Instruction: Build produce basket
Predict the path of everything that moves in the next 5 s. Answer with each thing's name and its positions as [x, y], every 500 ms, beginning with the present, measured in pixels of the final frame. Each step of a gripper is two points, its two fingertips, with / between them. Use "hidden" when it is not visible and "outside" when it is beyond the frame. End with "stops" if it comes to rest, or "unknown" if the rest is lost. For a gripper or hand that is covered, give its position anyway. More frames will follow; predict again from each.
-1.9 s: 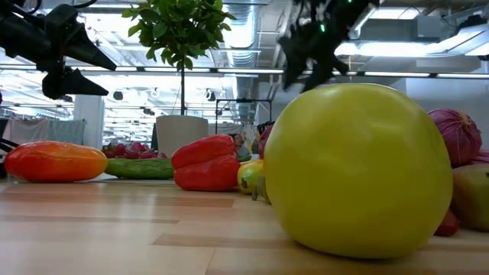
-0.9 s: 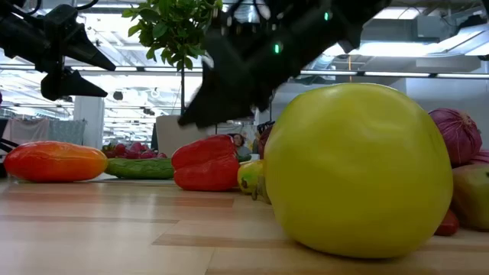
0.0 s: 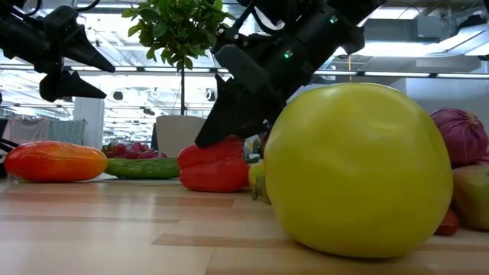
red bell pepper: [214, 164] [221, 164] [220, 161] [237, 119] [259, 70] hidden hidden hidden hidden hidden hidden
green lime: hidden [210, 161] [210, 161] [210, 161] [210, 161] [210, 161] [210, 161] [210, 161] [213, 162] [218, 162] [232, 142]
red onion: [455, 137] [464, 137] stops
small yellow-green fruit: [267, 178] [275, 178] [277, 178] [277, 178] [277, 178] [277, 178] [277, 178] [277, 178] [276, 178] [274, 178] [270, 178]
robot's right gripper: [209, 159]/[224, 159] [224, 172]/[236, 171] [215, 155]/[225, 156] [204, 70]/[213, 80] [267, 67]/[282, 68] [278, 124]/[294, 121] [276, 136]/[296, 133] [262, 86]/[285, 90] [190, 95]/[213, 102] [190, 160]/[213, 158] [191, 145]/[209, 146]

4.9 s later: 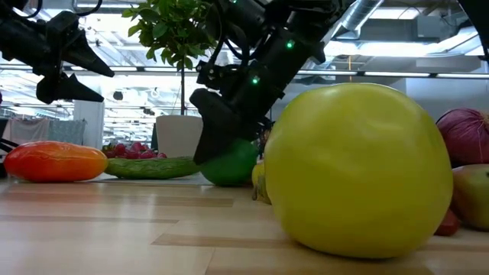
green lime: [228, 162] [245, 63] hidden hidden hidden hidden hidden hidden hidden hidden hidden
red-orange papaya: [56, 162] [56, 162] [56, 162] [56, 162] [56, 162] [56, 162] [56, 162] [56, 162] [59, 162] [85, 150] [138, 100]
robot's left gripper: [103, 99]/[113, 77] [103, 99]/[113, 78] [103, 99]/[113, 78] [103, 99]/[114, 78] [103, 99]/[113, 78] [103, 99]/[111, 75] [103, 99]/[112, 76] [108, 91]/[118, 70] [120, 69]/[124, 43] [120, 70]/[124, 43] [118, 73]/[123, 47]
robot's right gripper: [196, 159]/[213, 157] [226, 56]/[242, 59] [270, 107]/[284, 103] [279, 135]/[292, 131] [269, 122]/[288, 118] [202, 54]/[221, 64] [118, 60]/[144, 76] [47, 75]/[82, 93] [35, 124]/[72, 137] [49, 154]/[83, 160] [85, 88]/[106, 99]

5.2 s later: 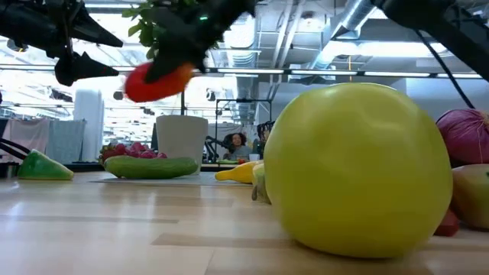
red-orange papaya: [159, 80] [261, 79] hidden hidden hidden hidden hidden hidden hidden hidden hidden
robot's left gripper: [118, 74]/[122, 48] [116, 79]/[120, 55] [114, 82]/[119, 59] [114, 83]/[119, 60] [111, 87]/[118, 66] [110, 88]/[118, 67] stops
robot's right gripper: [145, 79]/[158, 87] [271, 79]/[276, 82] [315, 98]/[325, 96] [339, 138]/[350, 133] [332, 122]/[347, 118] [268, 54]/[283, 70] [185, 85]/[201, 91] [166, 131]/[179, 127] [166, 173]/[179, 168] [158, 163]/[167, 161] [163, 164]/[171, 164]

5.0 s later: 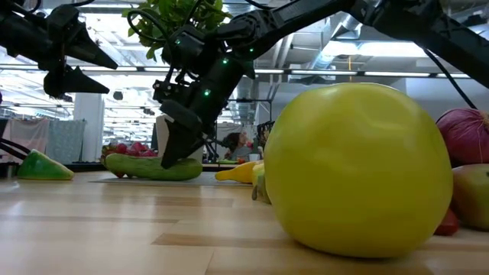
green cucumber: [153, 167] [152, 167] [164, 143] [231, 87] [296, 75] hidden hidden hidden hidden hidden hidden
robot's left gripper: [108, 91]/[117, 70] [108, 91]/[116, 70] [107, 93]/[116, 72] [107, 93]/[115, 71] [107, 93]/[115, 72] [107, 94]/[115, 72] [107, 94]/[114, 72] [105, 102]/[114, 80] [99, 129]/[115, 115] [97, 133]/[112, 120] [97, 133]/[113, 120]
robot's right gripper: [163, 164]/[171, 164] [163, 168]/[174, 167] [175, 149]/[181, 149] [241, 80]/[244, 83] [323, 80]/[329, 78] [369, 106]/[380, 102] [369, 121]/[385, 111] [315, 83]/[331, 83] [206, 52]/[220, 63] [240, 144]/[256, 144] [249, 171]/[264, 169]

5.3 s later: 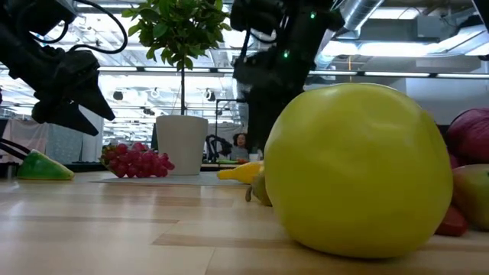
yellow banana: [264, 173] [264, 173] [262, 173] [259, 173] [257, 170] [258, 145] [274, 78] hidden hidden hidden hidden
red onion: [477, 137] [477, 137] [473, 135] [468, 134] [467, 132] [483, 131] stops
robot's right gripper: [247, 146]/[263, 148] [242, 104]/[259, 115] [264, 150]/[282, 152] [270, 168]/[288, 166] [273, 183]/[291, 180] [272, 154]/[280, 155] [274, 78]/[284, 84] [322, 92]/[330, 90] [335, 112]/[344, 108] [332, 114]/[347, 110] [313, 53]/[326, 65]

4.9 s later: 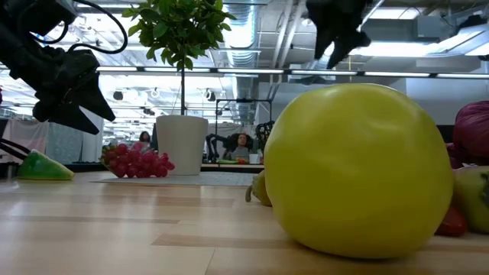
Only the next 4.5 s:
yellow apple: [358, 170] [358, 170] [358, 170] [332, 159] [334, 160] [354, 168] [370, 173] stops
robot's left gripper: [98, 132]/[113, 120] [98, 132]/[113, 120] [99, 131]/[114, 119] [99, 131]/[114, 119] [100, 131]/[114, 119] [101, 128]/[115, 118] [101, 128]/[116, 118] [101, 128]/[115, 119] [108, 123]/[120, 114] [109, 121]/[122, 112]
robot's right gripper: [313, 60]/[327, 70] [335, 76]/[351, 86] [341, 7]/[333, 78] [323, 93]/[317, 132] [301, 102]/[300, 134] [273, 70]/[280, 116] [304, 5]/[303, 94] outside/[404, 83] outside/[351, 33] outside/[373, 30]

